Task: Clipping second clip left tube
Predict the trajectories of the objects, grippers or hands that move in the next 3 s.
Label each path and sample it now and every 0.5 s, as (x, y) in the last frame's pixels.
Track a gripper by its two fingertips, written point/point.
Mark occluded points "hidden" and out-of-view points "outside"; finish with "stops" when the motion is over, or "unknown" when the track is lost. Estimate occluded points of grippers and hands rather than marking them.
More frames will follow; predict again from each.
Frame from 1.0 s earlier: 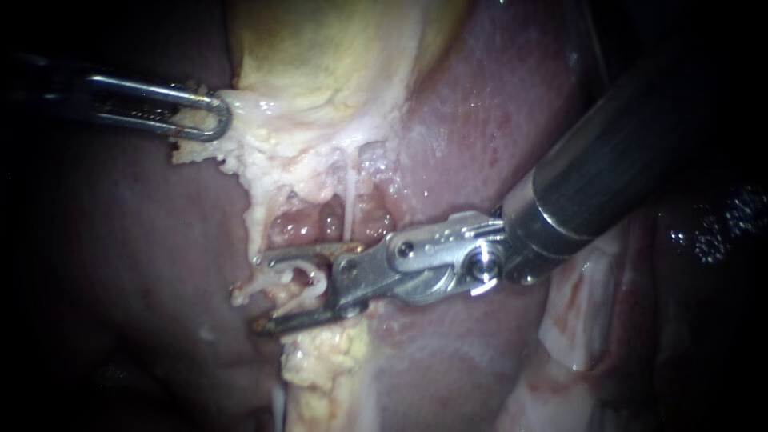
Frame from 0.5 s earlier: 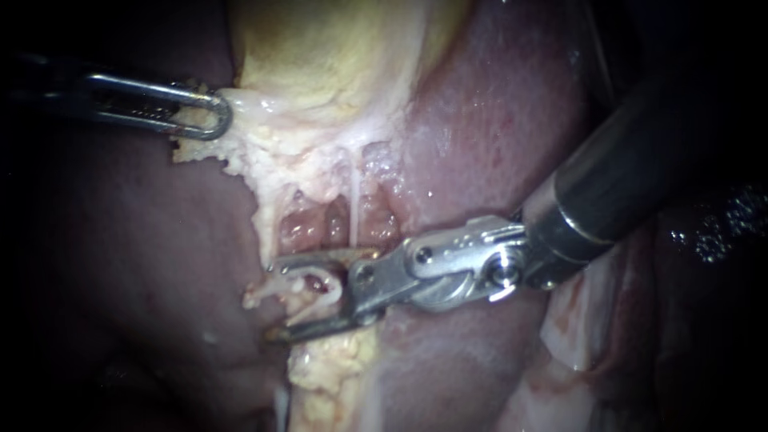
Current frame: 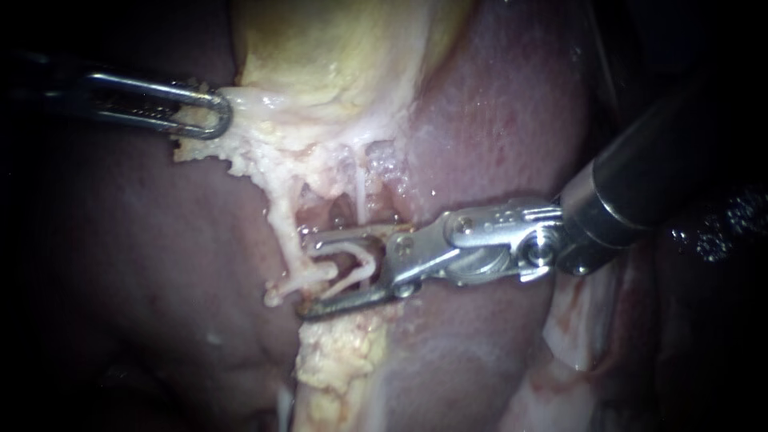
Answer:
white surgical clip: (337, 269) (349, 263) (332, 265) (305, 273) (288, 292) (279, 334) (277, 334)
thick pale tissue tube: (292, 244) (296, 242) (292, 242) (287, 243) (283, 251) (274, 277) (276, 280)
right gripper: (302, 246)/(300, 312) (310, 240)/(313, 307) (294, 242)/(297, 306) (265, 250)/(271, 314) (246, 270)/(252, 335) (234, 315)/(239, 374) (233, 324)/(236, 364)

